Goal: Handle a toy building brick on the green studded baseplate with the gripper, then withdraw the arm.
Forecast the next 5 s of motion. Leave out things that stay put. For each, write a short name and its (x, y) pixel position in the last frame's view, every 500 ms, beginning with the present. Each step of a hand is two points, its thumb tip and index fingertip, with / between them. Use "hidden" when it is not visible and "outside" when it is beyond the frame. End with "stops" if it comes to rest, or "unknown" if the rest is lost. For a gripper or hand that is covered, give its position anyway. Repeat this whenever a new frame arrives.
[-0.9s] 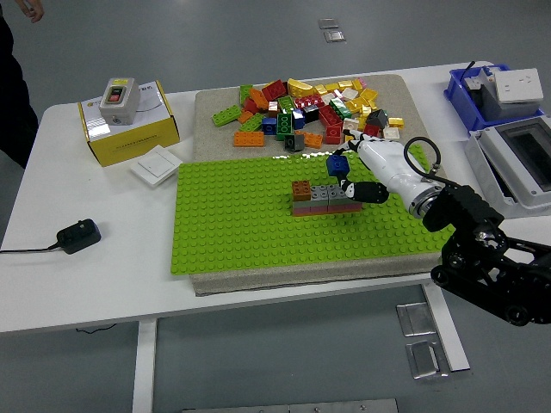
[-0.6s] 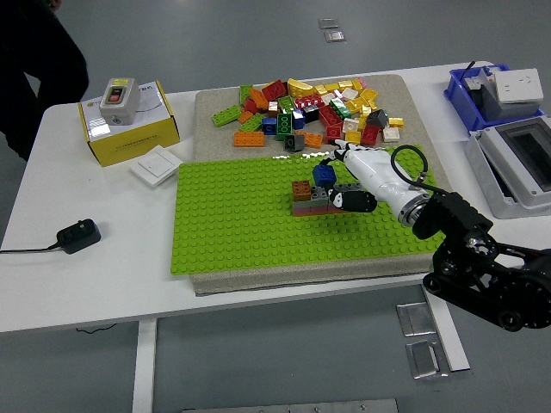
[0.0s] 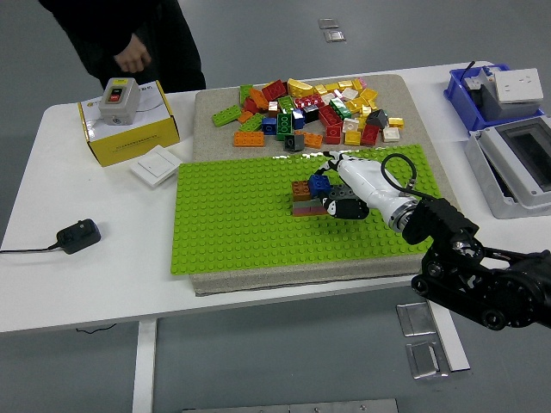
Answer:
blue square brick: (269, 127) (269, 127) (393, 136) (412, 165) (420, 176) stops
blue square brick: (297, 120) (297, 120) (297, 120) (297, 120) hidden (307, 123) (381, 152) (397, 159) stops
white robot hand: (321, 195)/(316, 173) (321, 199)/(318, 176) (324, 199)/(320, 175) (321, 199)/(316, 175) (320, 199)/(314, 175) (319, 199)/(313, 176) (319, 200)/(313, 177) (318, 201)/(313, 178) (318, 199)/(310, 173) (318, 200)/(309, 173) (314, 194)/(305, 166)
human hand on the left: (149, 60)/(140, 70) (270, 114)/(274, 127) (398, 129)/(401, 142) (413, 157)/(419, 173) (341, 129)/(341, 143) (310, 115)/(314, 125) (382, 143)/(387, 156) (391, 138)/(396, 154) (326, 61)/(328, 76) (205, 3)/(202, 10) (108, 2)/(102, 5)
human hand on the right: outside outside outside outside outside (359, 12)/(356, 19) outside outside (361, 22)/(362, 30) (350, 9)/(346, 15) outside

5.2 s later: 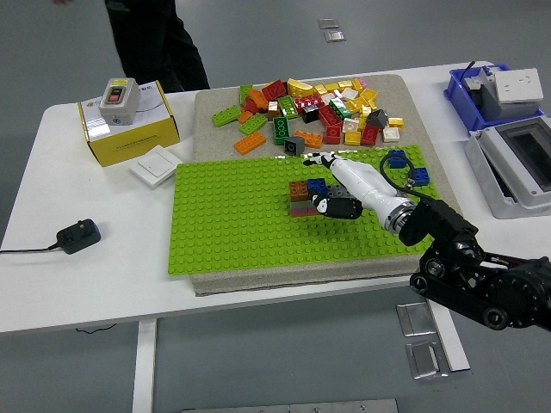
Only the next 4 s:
white robot hand: (313, 192)/(304, 163) (320, 193)/(313, 173) (321, 197)/(315, 180) (321, 201)/(316, 184) (322, 201)/(317, 185) (330, 185)/(326, 170) (360, 159)/(360, 142) (425, 181)/(426, 145) (415, 190)/(415, 156)

